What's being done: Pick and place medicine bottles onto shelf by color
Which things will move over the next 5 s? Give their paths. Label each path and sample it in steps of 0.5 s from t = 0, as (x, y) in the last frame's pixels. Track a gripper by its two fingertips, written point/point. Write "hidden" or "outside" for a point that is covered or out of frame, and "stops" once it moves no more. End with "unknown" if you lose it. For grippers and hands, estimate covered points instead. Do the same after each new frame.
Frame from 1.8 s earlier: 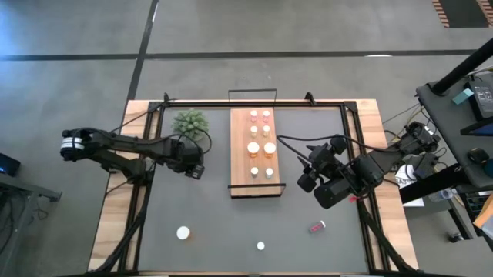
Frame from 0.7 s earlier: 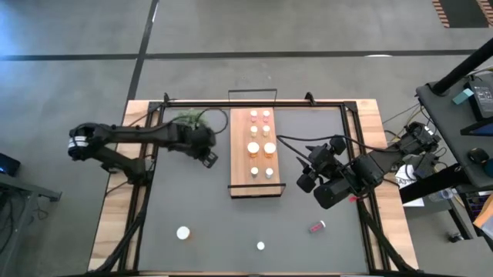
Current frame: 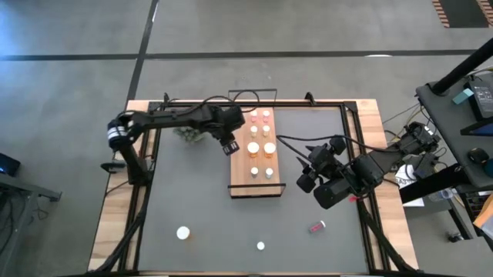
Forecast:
robot's left gripper: (230, 132)/(232, 135) (239, 121)/(240, 125) (242, 115)/(243, 118) (241, 111)/(243, 115) (240, 109)/(242, 113) (239, 109)/(241, 112) (238, 110)/(241, 114) (240, 110)/(242, 113) (240, 111)/(242, 114) (240, 110)/(244, 115) (241, 106)/(246, 111)

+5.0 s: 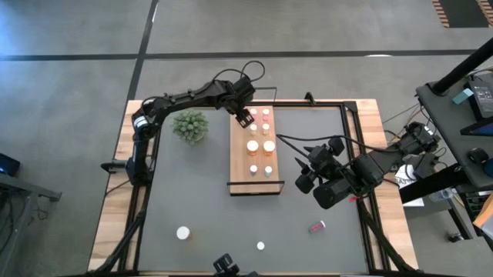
robot's left gripper: (241, 106)/(246, 111) (228, 119)/(232, 126) (206, 169)/(211, 175) (230, 208)/(234, 214) (250, 227)/(254, 236) (261, 242)/(263, 253) (259, 246)/(260, 257) (257, 246)/(259, 260) (262, 241)/(265, 259) (262, 239)/(265, 255) (262, 243)/(264, 252)

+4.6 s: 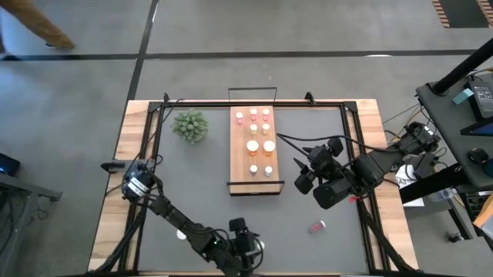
small yellow medicine bottle: (260, 246) (262, 244) (263, 243) (263, 232) (261, 204) (247, 161) (234, 140) (238, 134) stops
robot's left gripper: (261, 240)/(264, 255) (262, 243)/(264, 252) (264, 244)/(265, 250) (267, 233)/(268, 239) (260, 197)/(262, 203) (245, 154)/(248, 158) (231, 135)/(234, 139) (240, 129)/(242, 132) (240, 127)/(243, 130) stops

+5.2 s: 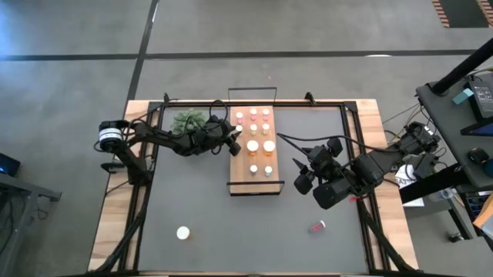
robot's left gripper: (239, 125)/(242, 128) (240, 126)/(243, 129) (241, 123)/(245, 129) (237, 125)/(240, 131) (226, 137)/(230, 145) (246, 171)/(250, 180) (254, 205)/(256, 215) (239, 240)/(240, 248) (212, 244)/(215, 251) (190, 236)/(196, 244) (179, 231)/(189, 240)

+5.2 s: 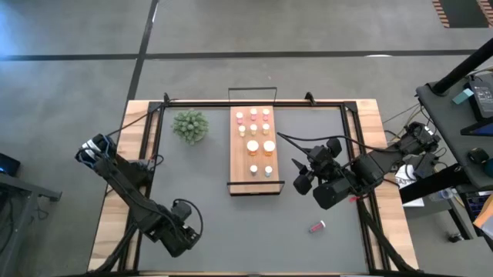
robot's left gripper: (179, 230)/(189, 239) (181, 232)/(191, 240) (183, 236)/(190, 241) (191, 233)/(199, 238) (209, 217)/(217, 221) (215, 193)/(223, 198) (216, 165)/(222, 172) (220, 152)/(226, 158) (230, 146)/(235, 154) (237, 145)/(242, 152) (239, 142)/(244, 149)

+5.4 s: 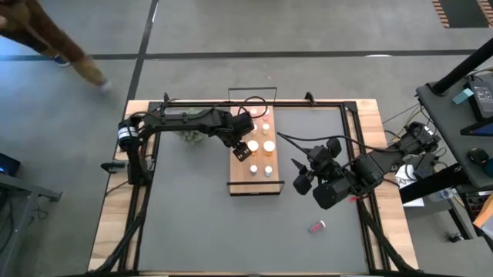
robot's left gripper: (240, 140)/(245, 147) (242, 140)/(247, 147) (243, 136)/(250, 145) (241, 132)/(248, 141) (218, 121)/(224, 132) (196, 125)/(203, 133) (199, 120)/(200, 128) (206, 130)/(204, 139) (206, 134)/(203, 143) stops
robot's right gripper: (292, 159)/(300, 150) (292, 159)/(300, 150) (292, 159)/(300, 150) (292, 159)/(300, 150) (292, 159)/(300, 150) (292, 159)/(300, 150) (292, 159)/(300, 150) (292, 159)/(300, 150) (285, 160)/(293, 150) (279, 159)/(287, 150) (267, 159)/(275, 153)

